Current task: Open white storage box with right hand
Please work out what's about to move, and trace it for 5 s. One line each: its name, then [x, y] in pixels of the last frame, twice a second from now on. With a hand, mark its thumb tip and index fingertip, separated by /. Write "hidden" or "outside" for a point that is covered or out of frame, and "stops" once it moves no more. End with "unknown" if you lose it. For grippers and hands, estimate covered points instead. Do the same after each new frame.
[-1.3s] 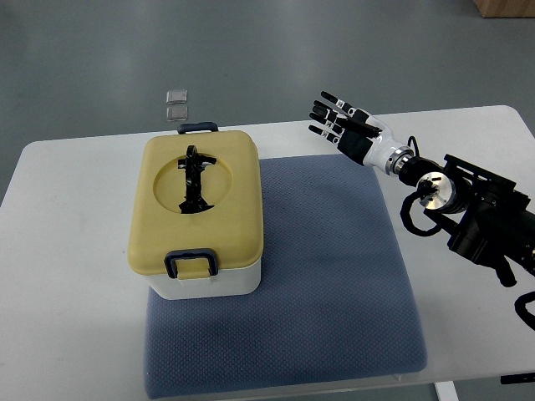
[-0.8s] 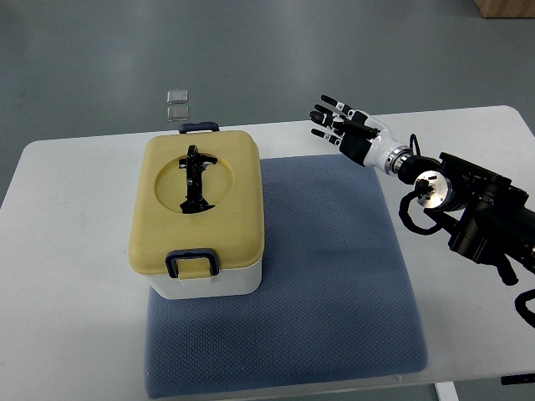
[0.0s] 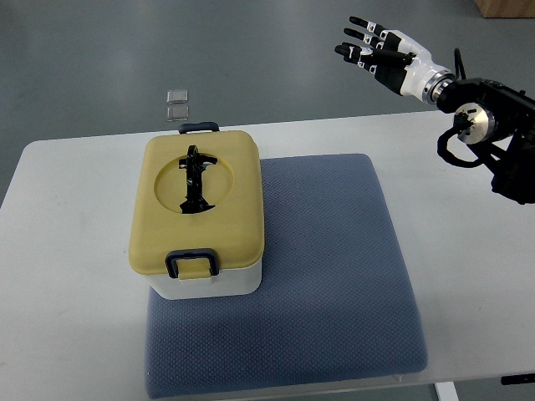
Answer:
yellow lid with black handle: [196, 201] [196, 201] [196, 201] [196, 201] [197, 202] [197, 192] [190, 139] [341, 119] [341, 175] [329, 198] [329, 205]
white and black robot hand: [339, 51]/[336, 48] [274, 93]/[244, 43] [214, 142]/[140, 95] [217, 168]/[134, 147] [214, 176]/[161, 170] [213, 169]/[185, 172] [221, 98]/[191, 93] [336, 88]/[315, 89] [345, 146]/[294, 119] [331, 139]/[288, 86] [324, 115]/[297, 43]

